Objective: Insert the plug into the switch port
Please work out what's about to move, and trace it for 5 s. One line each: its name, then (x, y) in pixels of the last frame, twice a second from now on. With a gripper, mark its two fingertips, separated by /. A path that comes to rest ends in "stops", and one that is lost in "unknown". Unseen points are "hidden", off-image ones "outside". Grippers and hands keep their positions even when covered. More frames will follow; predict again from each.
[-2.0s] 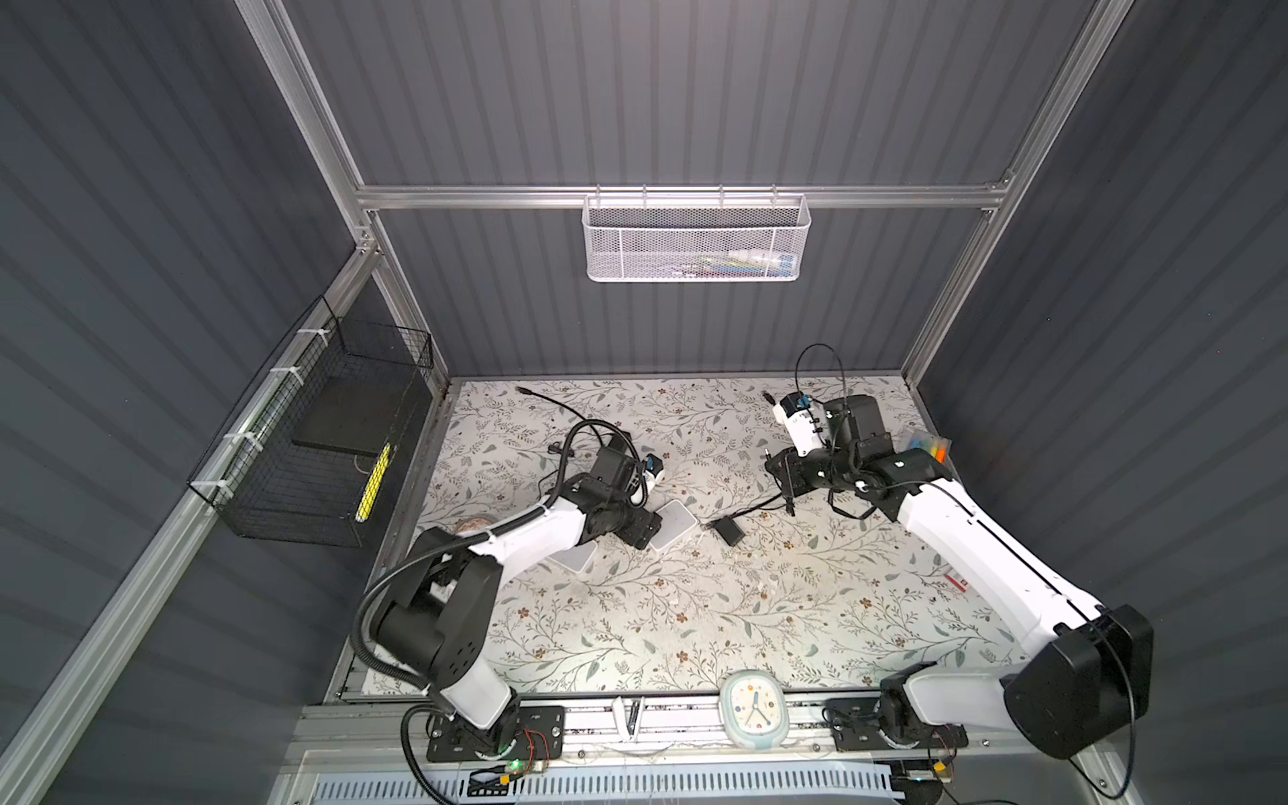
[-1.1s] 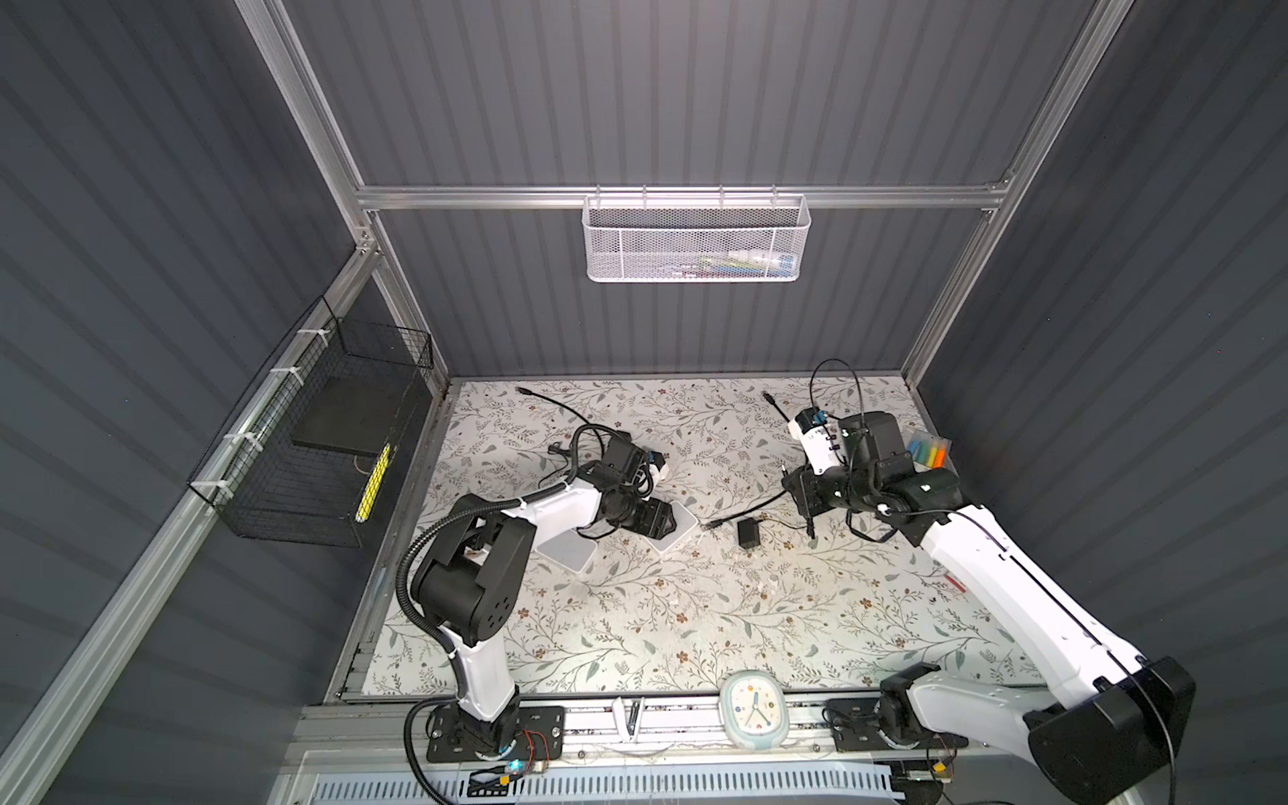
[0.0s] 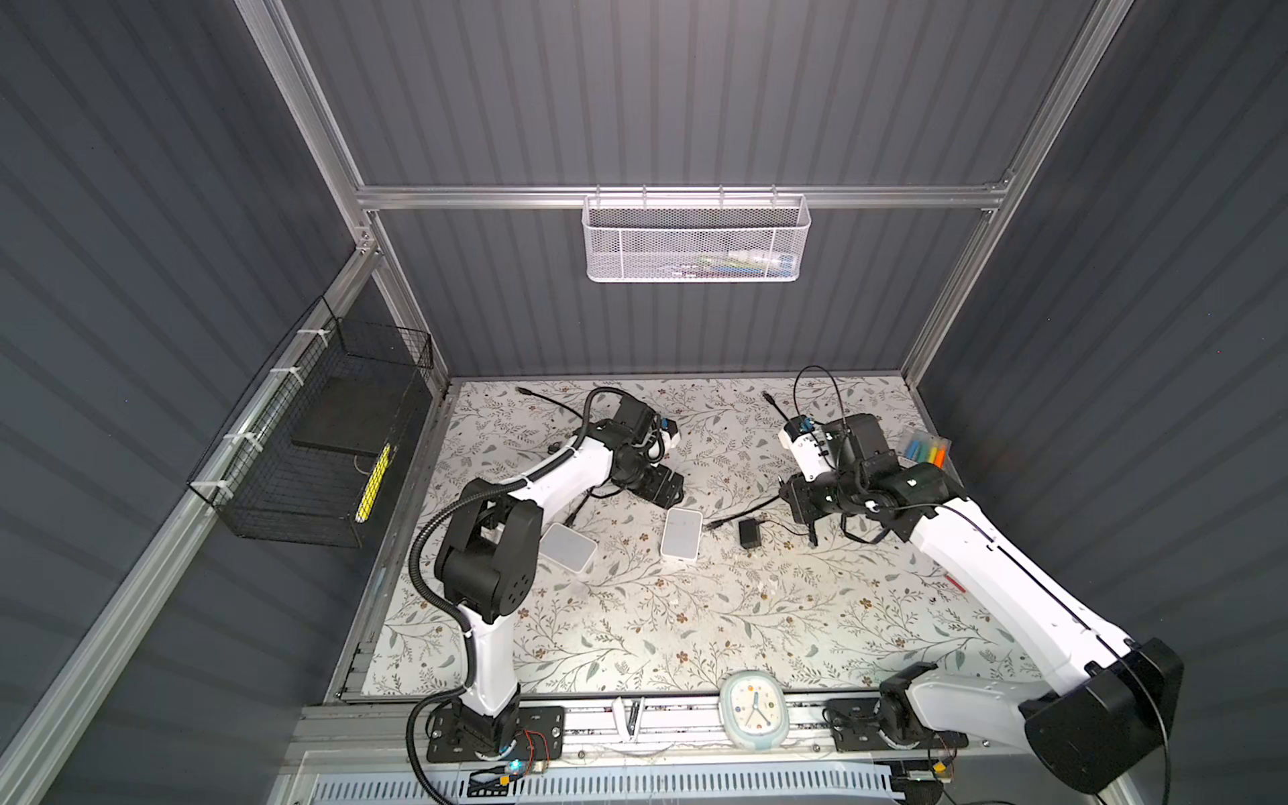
small white network switch: (680, 533) (680, 539) (680, 539) (680, 539) (674, 535) (661, 516) stops
black power adapter with thin cord and plug: (757, 531) (759, 533) (773, 555) (773, 555) hidden hidden hidden hidden (749, 538) (741, 517) (741, 517)
robot's left gripper: (649, 482)/(682, 498) (675, 510)/(710, 522) (660, 506)/(699, 518) (666, 513)/(704, 524) (667, 512)/(697, 519) (651, 494)/(680, 495) (639, 488)/(674, 486) (606, 471)/(644, 470) (640, 490)/(675, 500) (689, 476)/(716, 492) (715, 470)/(736, 488)
robot's right gripper: (781, 492)/(783, 492) (778, 499)/(784, 497) (775, 503)/(782, 500) (747, 569)/(760, 557) (754, 609)/(762, 593) (747, 611)/(754, 593) (743, 606)/(748, 593) (746, 594)/(746, 593) (727, 486)/(728, 485) (718, 457)/(720, 456) (721, 457)/(722, 456)

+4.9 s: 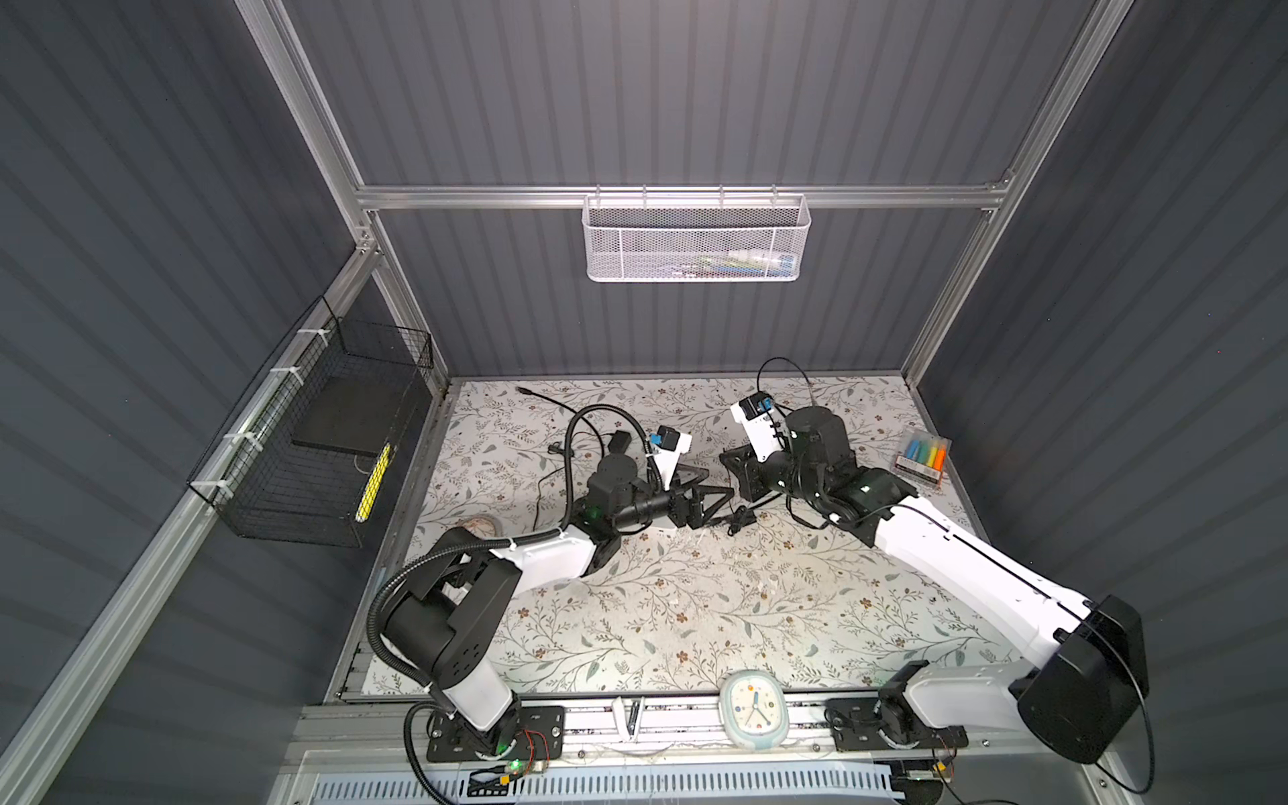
robot's left gripper: (709, 473)/(732, 491) (728, 484)/(737, 492) (738, 484)/(738, 484) (739, 483)/(739, 483) (739, 482)/(740, 482) (740, 481)/(740, 481) (741, 479)/(741, 479) (737, 475)/(743, 481) (652, 447)/(691, 456) (629, 496)/(674, 499) (636, 505)/(680, 510)
robot's right gripper: (721, 457)/(723, 456) (725, 455)/(727, 454) (727, 456)/(730, 454) (742, 465)/(755, 456) (723, 468)/(731, 463) (724, 459)/(724, 458) (721, 450)/(724, 448) (721, 449)/(722, 449) (744, 458)/(745, 457) (753, 470)/(754, 470) (755, 474)/(756, 474)

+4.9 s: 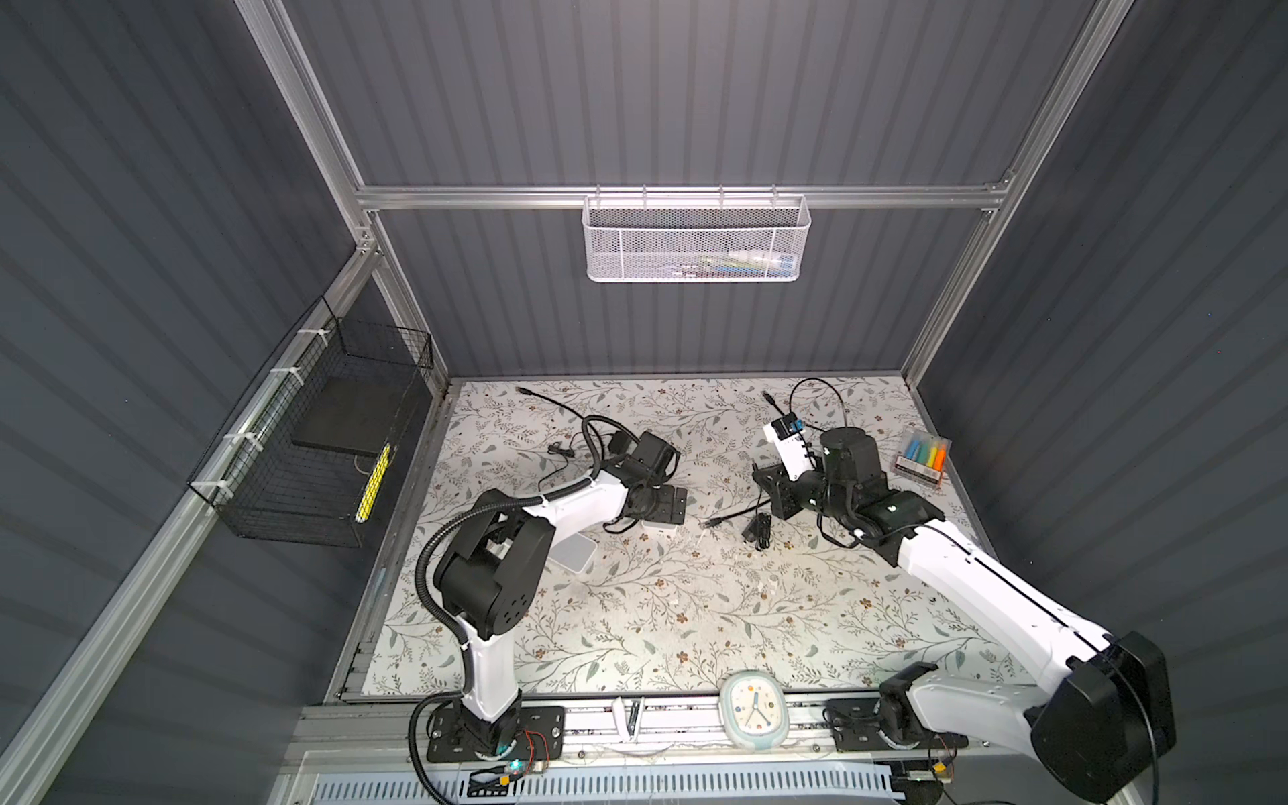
black power adapter with thin cord and plug: (759, 527) (759, 527) (757, 527) (754, 534) (749, 541) (744, 549) (740, 556) stops
robot's left gripper: (634, 503)/(678, 509) (646, 507)/(683, 512) (649, 501)/(680, 500) (638, 517)/(681, 504) (621, 478)/(667, 471) (645, 466)/(655, 467) (652, 466)/(652, 466) (638, 476)/(638, 476) (634, 483)/(634, 483) (647, 458)/(647, 458) (647, 469)/(647, 469)
robot's right gripper: (755, 475)/(756, 474) (756, 472)/(757, 471) (754, 476)/(755, 475) (743, 487)/(744, 487) (727, 509)/(728, 508) (703, 540)/(704, 539) (693, 554)/(694, 553) (671, 557)/(672, 556) (667, 549)/(667, 548) (674, 539)/(675, 538) (679, 532)/(680, 532)

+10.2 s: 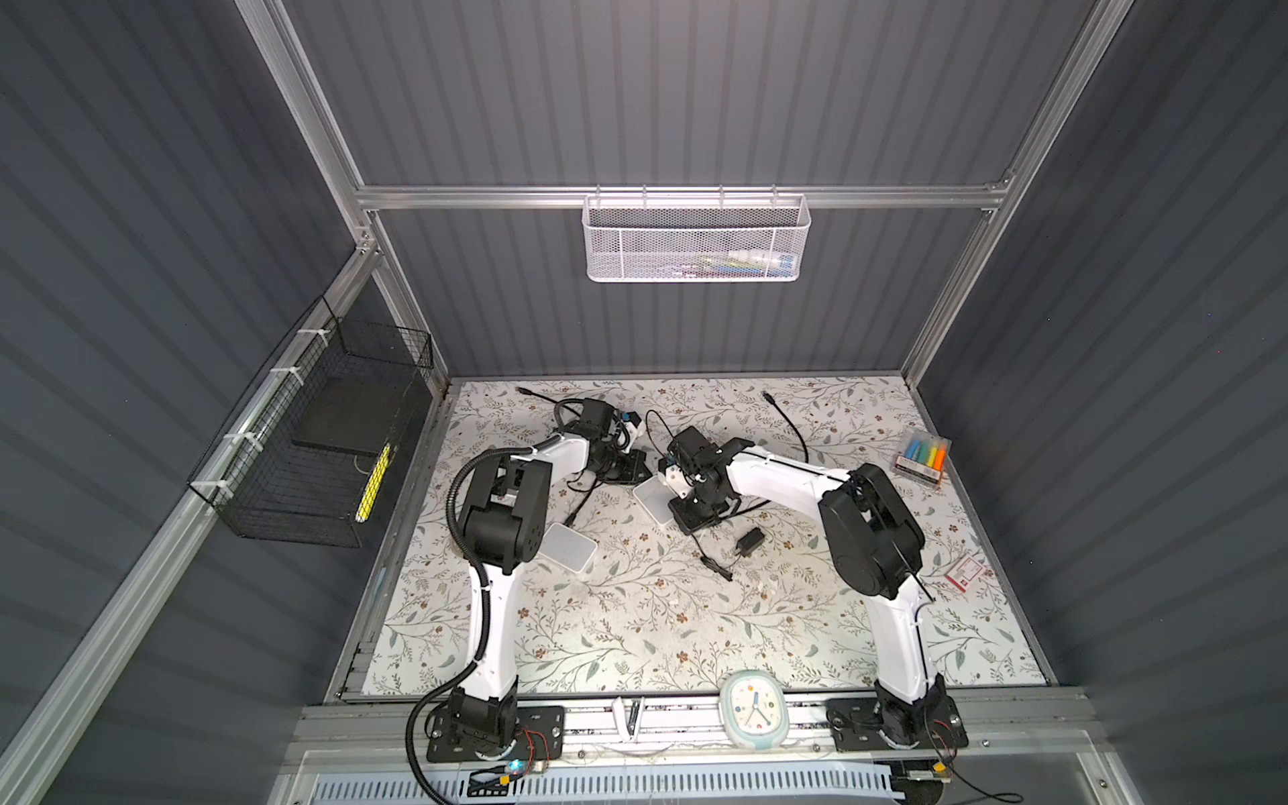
robot's left gripper: (653, 478)/(653, 478) (656, 477)/(656, 477) (657, 477)/(657, 477) (658, 477)/(658, 477) (659, 476)/(659, 476) (651, 483)/(652, 483) (602, 419)/(644, 423) (585, 414)/(630, 424) (578, 418)/(625, 427) stops
robot's right gripper: (680, 527)/(681, 526) (680, 527)/(681, 526) (680, 526)/(681, 526) (680, 524)/(681, 524) (680, 525)/(681, 524) (688, 515)/(700, 507) (711, 501)/(729, 488) (756, 534)/(780, 524) (741, 534)/(770, 532) (745, 530)/(760, 532) (752, 532)/(753, 532)

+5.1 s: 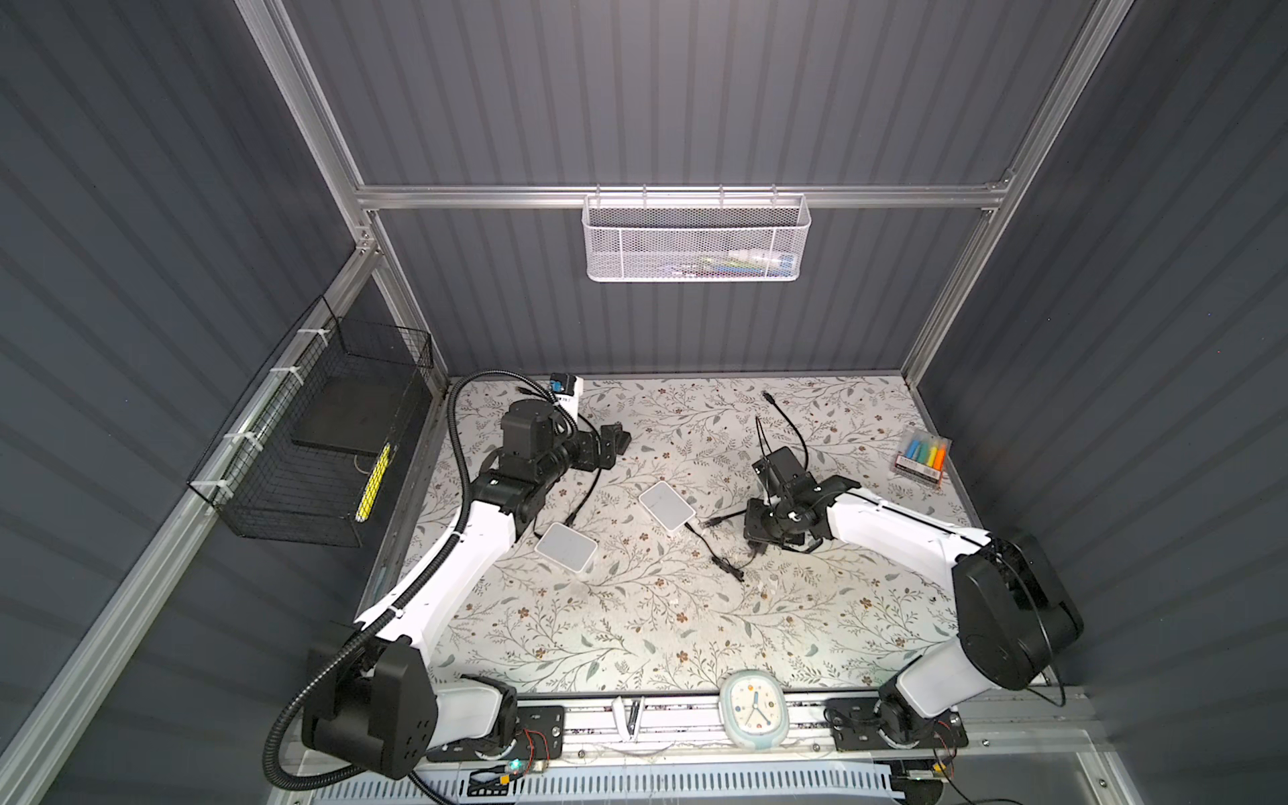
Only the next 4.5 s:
black power adapter with thin cord and plug: (739, 551) (736, 504) (733, 456) stops
robot's left gripper: (572, 421)/(619, 429) (568, 437)/(615, 442) (569, 445)/(616, 447) (579, 449)/(623, 450) (584, 452)/(627, 454) (583, 458)/(627, 461) stops
robot's right gripper: (753, 530)/(753, 530) (730, 457)/(730, 457) (728, 421)/(728, 421) (726, 457)/(743, 456) (738, 512)/(749, 503) (739, 485)/(748, 473) (746, 495)/(752, 485) (745, 496)/(748, 489) (747, 524)/(749, 519) (753, 535)/(758, 523)

